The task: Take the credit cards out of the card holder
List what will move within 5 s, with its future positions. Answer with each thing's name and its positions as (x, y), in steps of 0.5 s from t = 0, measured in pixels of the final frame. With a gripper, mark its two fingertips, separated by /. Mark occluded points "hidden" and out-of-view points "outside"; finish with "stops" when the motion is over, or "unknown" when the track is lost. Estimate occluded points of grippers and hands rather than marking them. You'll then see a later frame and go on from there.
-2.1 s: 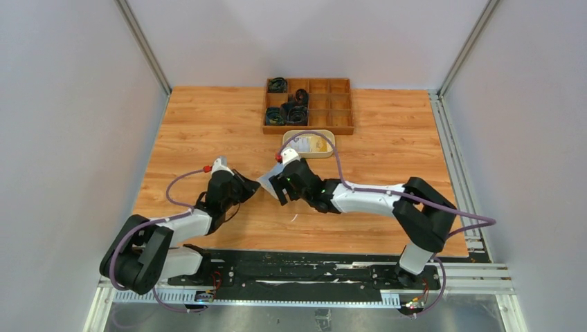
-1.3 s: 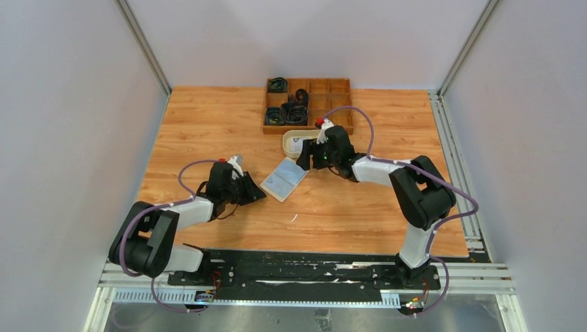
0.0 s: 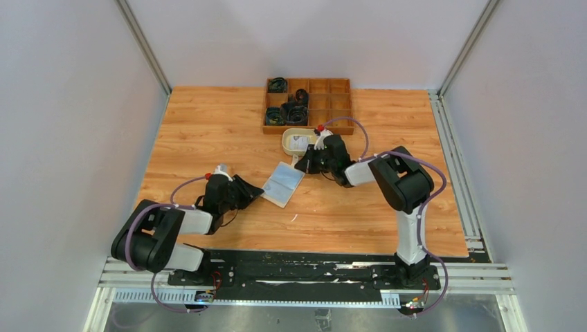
beige card holder with blue sleeves: (283, 184) (281, 197) (280, 200) (280, 201) (280, 201) (280, 201) (280, 201) (279, 199) (275, 193) (271, 183) (272, 182)
robot's left gripper: (258, 194)/(262, 190) (259, 189)/(262, 186) (256, 199)/(259, 196) (253, 202)/(257, 199) (255, 202)/(255, 202) (255, 201)/(255, 201) (256, 200)/(256, 200) (256, 200)/(256, 200) (256, 200)/(256, 200) (258, 199)/(258, 199) (260, 198)/(260, 198)
robot's right gripper: (295, 167)/(295, 167) (302, 189)/(302, 189) (301, 190)/(301, 190) (301, 190)/(301, 190) (300, 190)/(300, 190) (280, 186)/(292, 181) (262, 208)/(273, 195) (264, 213)/(274, 199) (266, 211)/(276, 197) (275, 196)/(286, 184) (272, 192)/(284, 180)

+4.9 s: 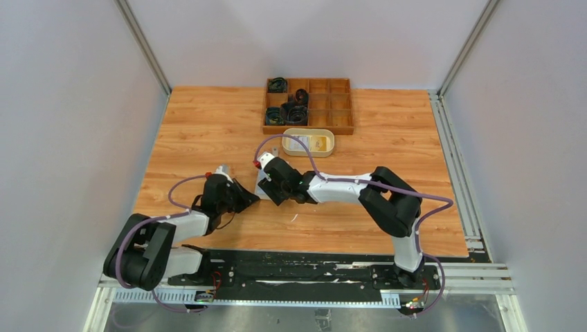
beige card holder with blue sleeves: (271, 182) (276, 182) (279, 183) (280, 189) (282, 195) (284, 198) (284, 200) (284, 200) (285, 199) stops
white credit card: hidden (274, 193) (276, 193) (276, 198) (277, 203) (277, 206) (275, 206) (274, 206) (275, 205) (275, 203) (276, 199)
robot's left gripper: (259, 198)/(259, 198) (262, 198)/(262, 198) (263, 200)/(263, 200) (263, 204)/(263, 204) (262, 209)/(262, 209) (260, 209)/(261, 208) (256, 210)/(260, 207) (254, 209)/(259, 205) (264, 209)/(268, 205) (261, 205)/(265, 199) (262, 199)/(266, 194)
robot's right gripper: (274, 195)/(285, 183) (270, 182)/(282, 171) (279, 167)/(292, 157) (284, 166)/(297, 159) (286, 166)/(294, 163) (293, 169)/(293, 169) (304, 174)/(304, 174) stops

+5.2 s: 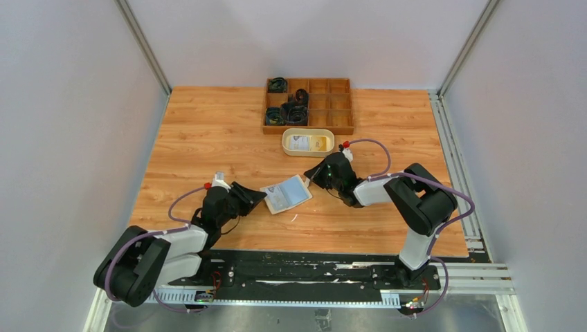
robot's right gripper: (307, 173)/(307, 173) (306, 172)/(306, 172) (307, 172)/(307, 172) (306, 173)/(306, 173) (306, 173)/(306, 173) (301, 162)/(312, 164) (268, 176)/(282, 167) (263, 192)/(276, 181) (267, 195)/(280, 184) (280, 191)/(294, 182) (283, 188)/(295, 182)

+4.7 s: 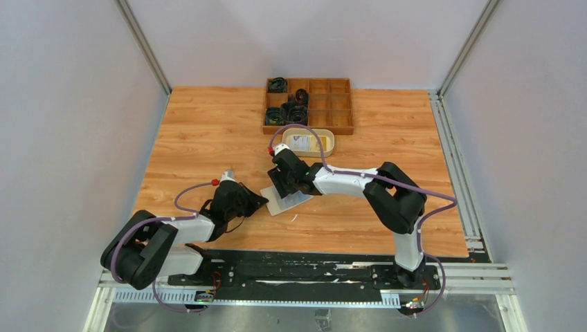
robot's right gripper: (281, 190)/(295, 181) (286, 187)/(294, 183) (286, 191)/(293, 189) (282, 192)/(286, 192) (282, 193)/(282, 193) (293, 191)/(293, 191) (297, 189)/(297, 189) (298, 184)/(299, 185) (288, 188)/(291, 189) (281, 195)/(284, 196) (283, 193)/(286, 193)

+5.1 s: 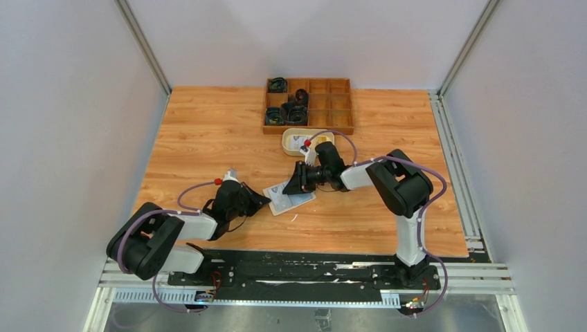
white credit card: (280, 198) (280, 198) (276, 197) (275, 198) (276, 199) (281, 197) (289, 191) (297, 183) (302, 167) (298, 133) (300, 135)
robot's right gripper: (283, 192)/(287, 193) (283, 192)/(287, 192) (277, 191)/(280, 193) (276, 195)/(279, 197) (273, 203)/(276, 203) (277, 200)/(280, 201) (286, 199)/(288, 200) (299, 202)/(299, 202) (302, 160)/(302, 160) (299, 132)/(299, 132) (301, 140)/(301, 140)

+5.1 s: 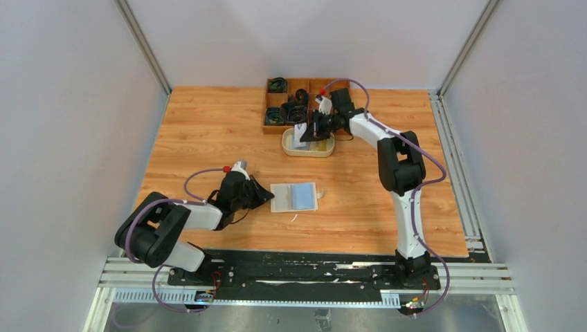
beige card holder with blue sleeves: (294, 197) (294, 195) (295, 188) (296, 180) (295, 176) (295, 177) (294, 178) (294, 179) (294, 180) (294, 182) (292, 187)
robot's left gripper: (273, 195)/(273, 195) (275, 191)/(275, 191) (277, 180)/(277, 180) (279, 176)/(279, 176) (278, 170)/(278, 170) (277, 172)/(277, 172) (277, 173)/(277, 173) (276, 175)/(276, 175) (276, 175)/(276, 175) (275, 177)/(275, 177) (272, 186)/(272, 186)
robot's right gripper: (301, 141)/(301, 141) (298, 146)/(299, 147) (298, 126)/(309, 128) (294, 166)/(309, 162) (282, 178)/(297, 173) (274, 180)/(289, 176) (275, 182)/(289, 178) (277, 184)/(291, 181) (285, 182)/(299, 178) (314, 173)/(331, 167) (288, 170)/(300, 165)

